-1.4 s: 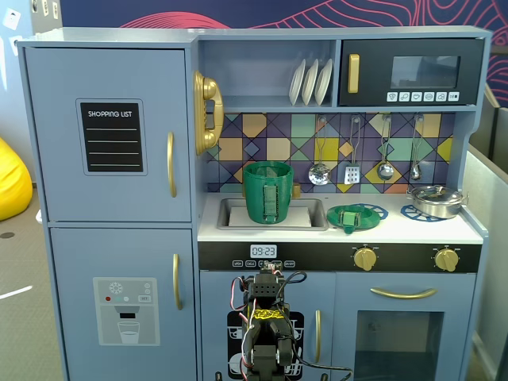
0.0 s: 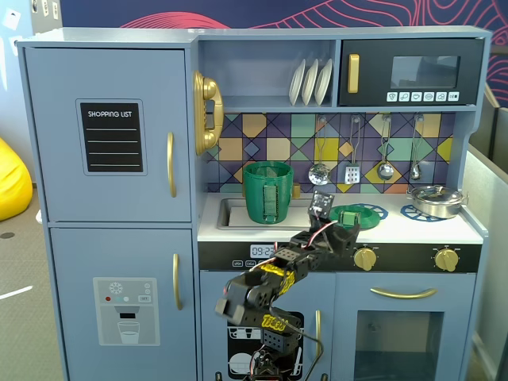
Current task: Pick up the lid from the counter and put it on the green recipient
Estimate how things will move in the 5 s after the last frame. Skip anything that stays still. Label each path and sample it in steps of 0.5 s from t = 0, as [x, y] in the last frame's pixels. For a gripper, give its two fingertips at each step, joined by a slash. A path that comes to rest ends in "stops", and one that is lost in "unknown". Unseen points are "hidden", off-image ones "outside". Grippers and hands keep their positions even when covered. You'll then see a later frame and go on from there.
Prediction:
green round lid: [353, 217] [353, 217] [353, 217] [352, 210] [334, 181] [293, 161] [268, 151] [268, 158] [268, 164] [268, 169] [268, 169]
black robot gripper: [356, 223]/[349, 244] [360, 214]/[365, 231] [355, 214]/[357, 226] [350, 209]/[351, 218] [333, 181]/[334, 191] [295, 160]/[295, 170] [271, 150]/[271, 160] [271, 156]/[271, 166] [271, 162]/[271, 171] [271, 165]/[271, 177] [271, 189]/[271, 203]

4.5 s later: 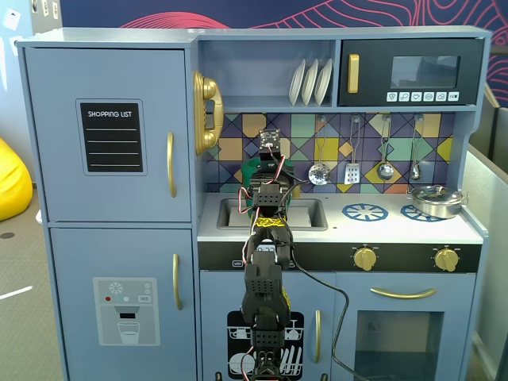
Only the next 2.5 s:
black robot gripper: [271, 164]/[271, 175] [271, 188]/[271, 201] [270, 226]/[270, 238] [268, 274]/[268, 281] stops

